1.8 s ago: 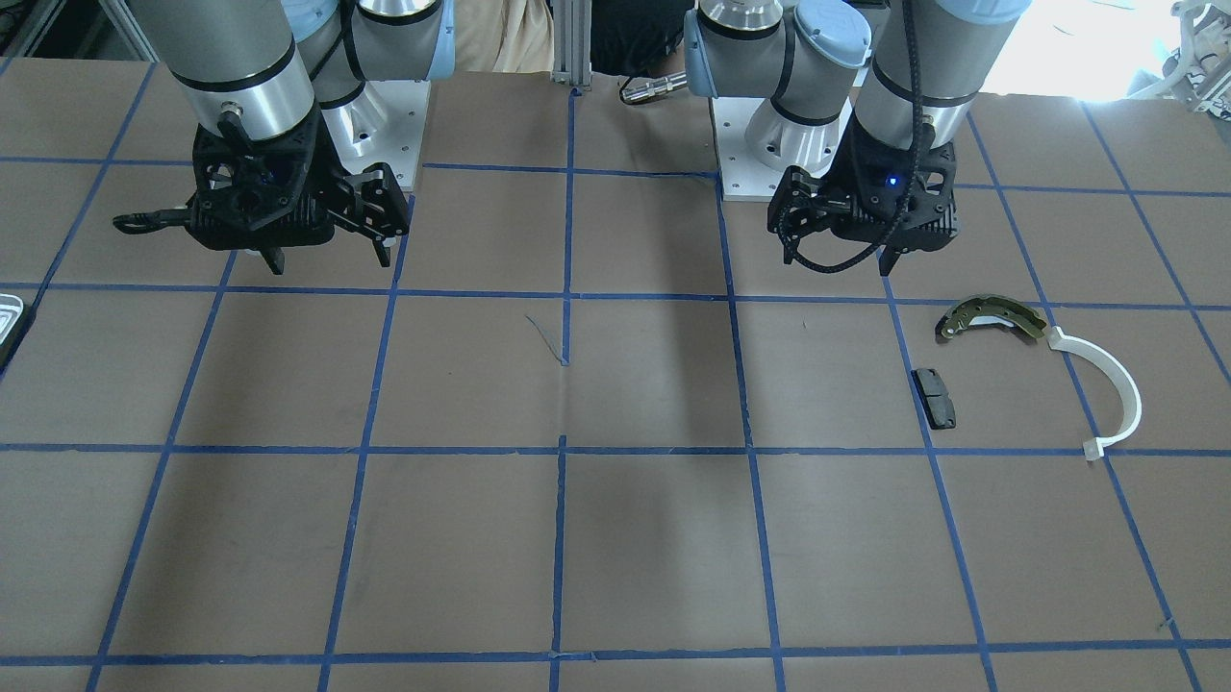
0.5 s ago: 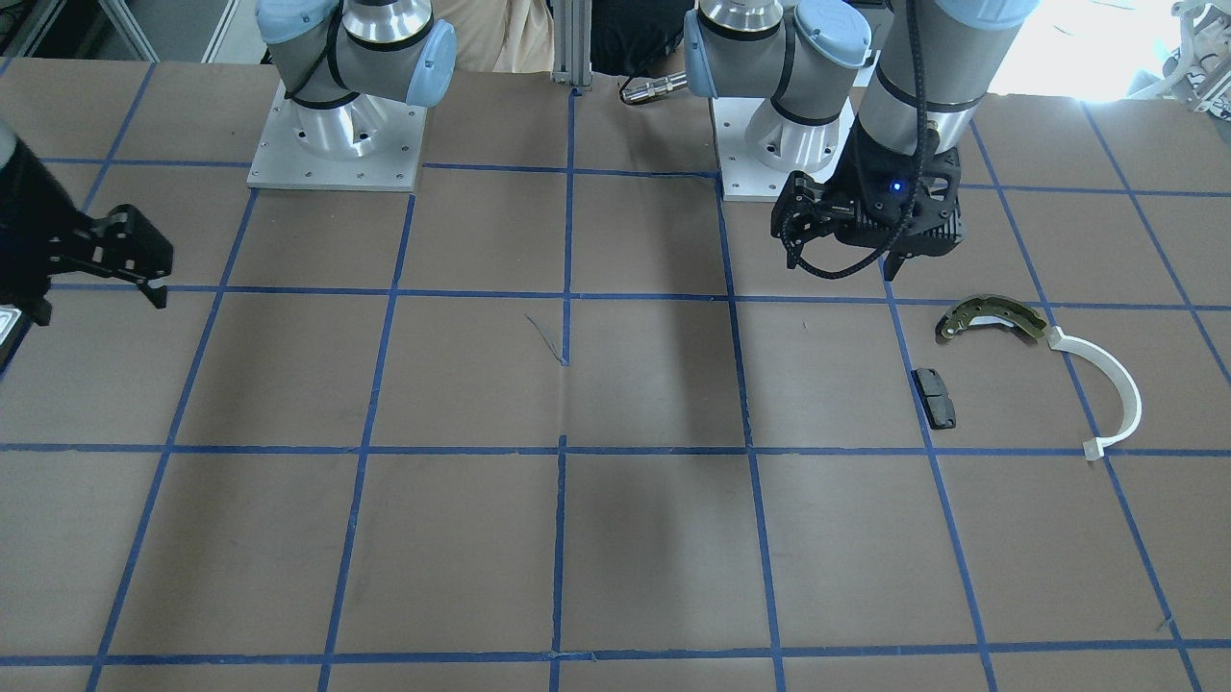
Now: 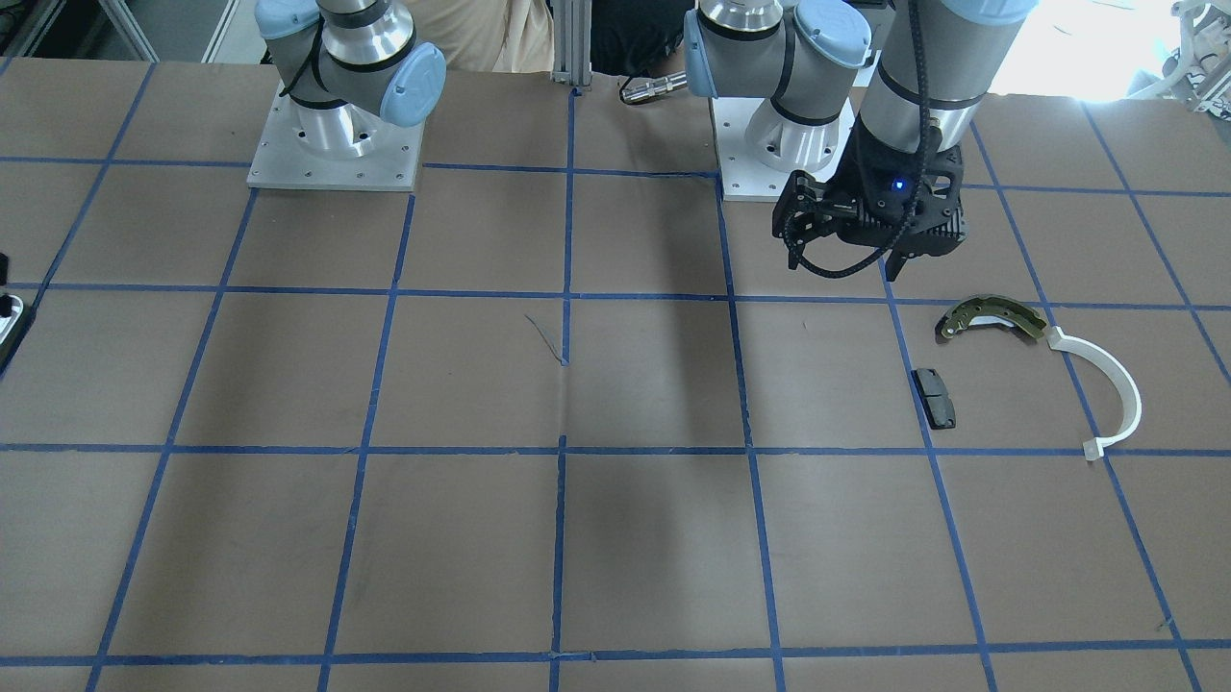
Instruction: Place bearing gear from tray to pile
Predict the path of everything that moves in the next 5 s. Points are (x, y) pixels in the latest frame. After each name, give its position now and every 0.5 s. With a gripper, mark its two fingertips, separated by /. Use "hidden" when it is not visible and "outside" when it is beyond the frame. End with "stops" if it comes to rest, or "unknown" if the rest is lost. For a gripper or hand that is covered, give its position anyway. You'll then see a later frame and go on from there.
robot's left gripper: (884, 279)/(796, 269) (882, 282)/(794, 271) (879, 282)/(791, 271) (878, 282)/(790, 271) (879, 283)/(791, 271) (877, 284)/(790, 272) (875, 286)/(789, 275) (873, 284)/(787, 273) (865, 273)/(779, 260) (858, 270)/(773, 257) (851, 274)/(769, 261)
robot's right gripper: outside outside outside outside outside outside outside (140, 434)/(116, 440) (473, 411)/(453, 413) (594, 386)/(576, 387) (604, 395)/(553, 401)

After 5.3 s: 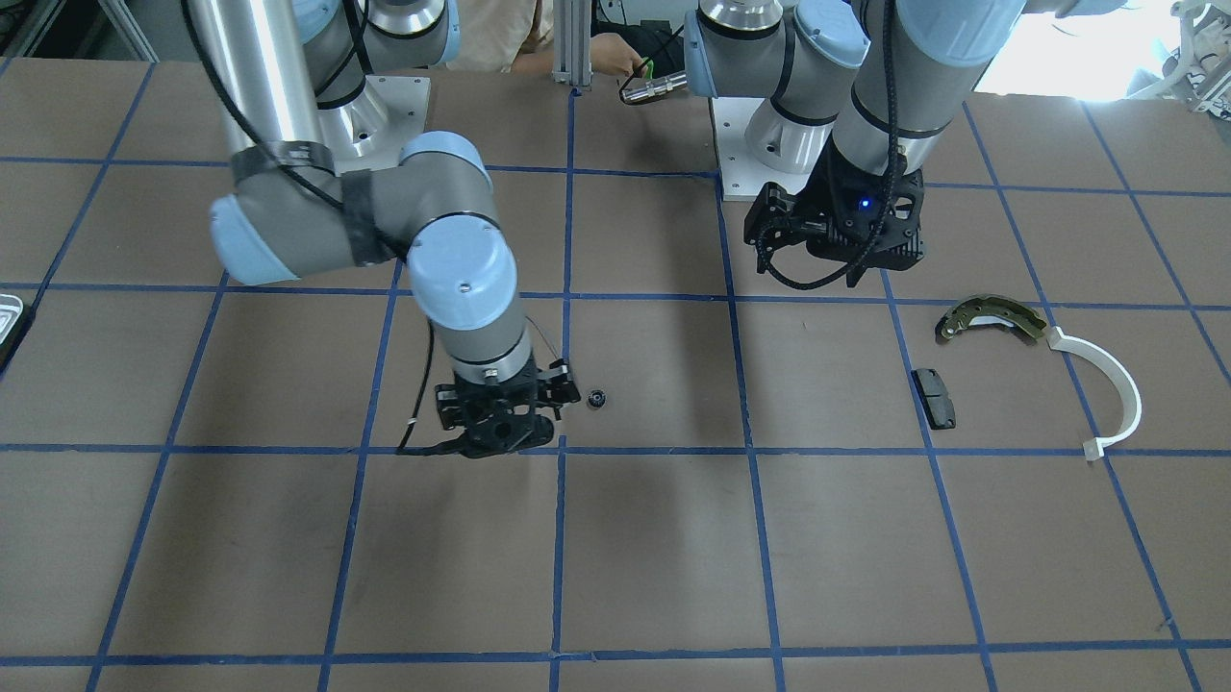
robot's left gripper: (838, 284)/(758, 271) (756, 307)/(681, 294) (692, 355)/(623, 336) (656, 387)/(593, 368) (637, 405)/(581, 387) (617, 406)/(597, 399) (634, 413)/(618, 407) (797, 421)/(778, 415) (971, 406)/(954, 400) (1020, 401)/(1005, 397) (1012, 407)/(997, 403)
robot's right gripper: (524, 419)/(451, 438) (296, 435)/(207, 470) (22, 388)/outside outside outside outside outside outside outside outside outside

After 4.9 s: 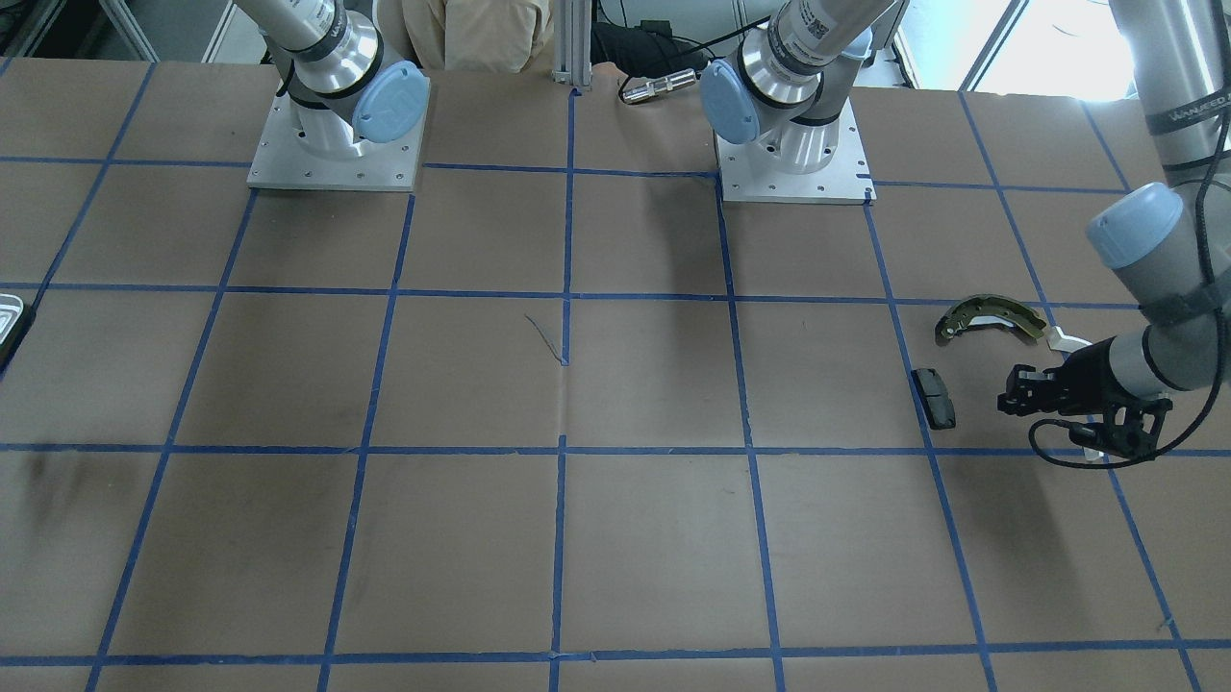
robot's left gripper: (1013, 408)/(998, 404) (1000, 397)/(985, 392) (1009, 390)/(989, 385) (1034, 393)/(981, 382) (1002, 395)/(939, 384) (925, 394)/(858, 380) (808, 385)/(738, 367) (717, 391)/(649, 374) (658, 395)/(594, 376) (629, 399)/(576, 379) (616, 399)/(601, 393)
robot's right gripper: outside (171, 431)/(149, 443) (398, 412)/(378, 420) (541, 383)/(523, 386) (599, 379)/(579, 380) (561, 411)/(489, 417) (452, 378)/(366, 384) (378, 292)/(276, 302) (334, 279)/(229, 289) (324, 262)/(218, 264) (327, 265)/(222, 265)

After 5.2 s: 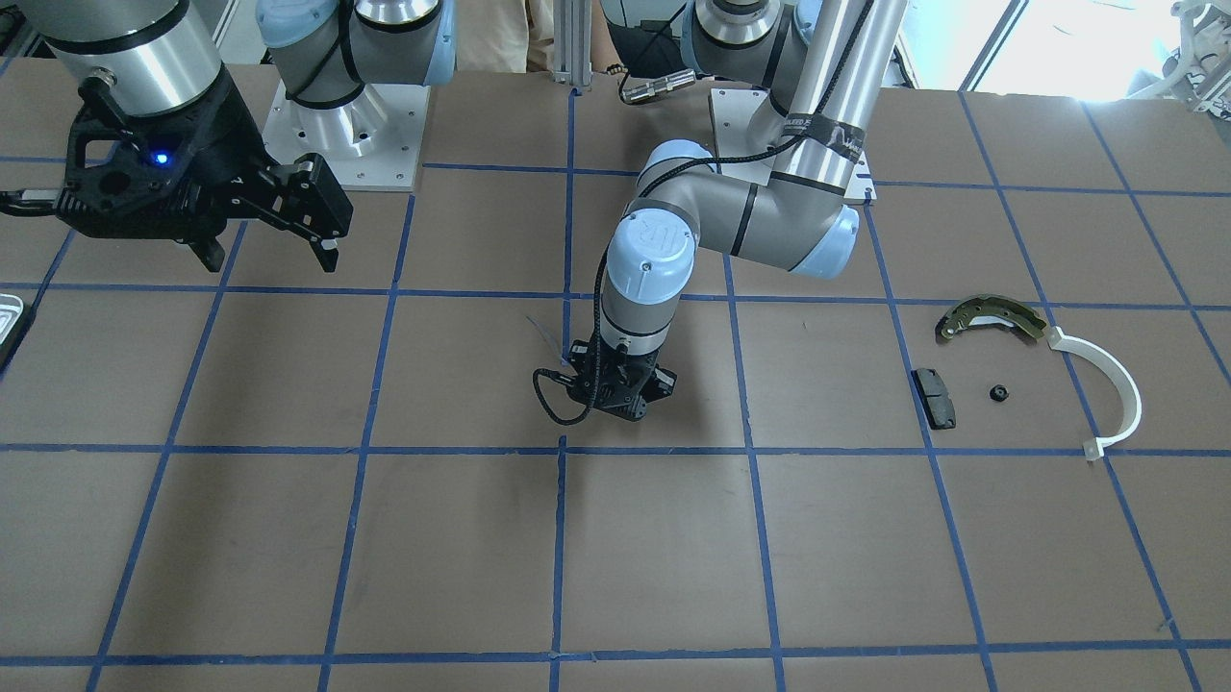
robot's left gripper: (621, 403)/(606, 397) (673, 414)/(656, 409) (850, 427)/(832, 422) (987, 411)/(971, 407) (1030, 395)/(1016, 390) (1030, 400)/(1016, 395) (1029, 399)/(1015, 395) (1030, 396)/(1017, 391) (1032, 392)/(1015, 387) (1057, 393)/(1008, 381) (1037, 389)/(972, 378)
robot's right gripper: (327, 265)/(223, 265) (328, 264)/(224, 263) (355, 263)/(251, 262) (355, 271)/(250, 269) stops

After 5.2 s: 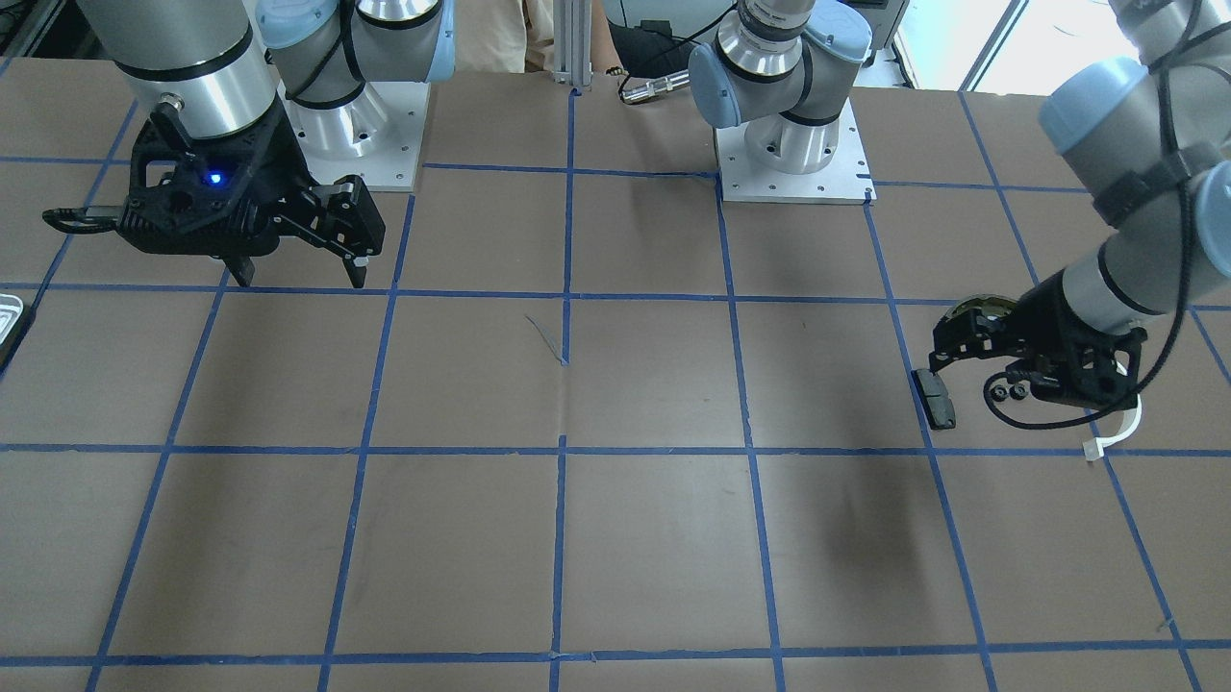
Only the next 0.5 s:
robot's left gripper: (1006, 376)/(936, 365) (936, 318)/(854, 303)

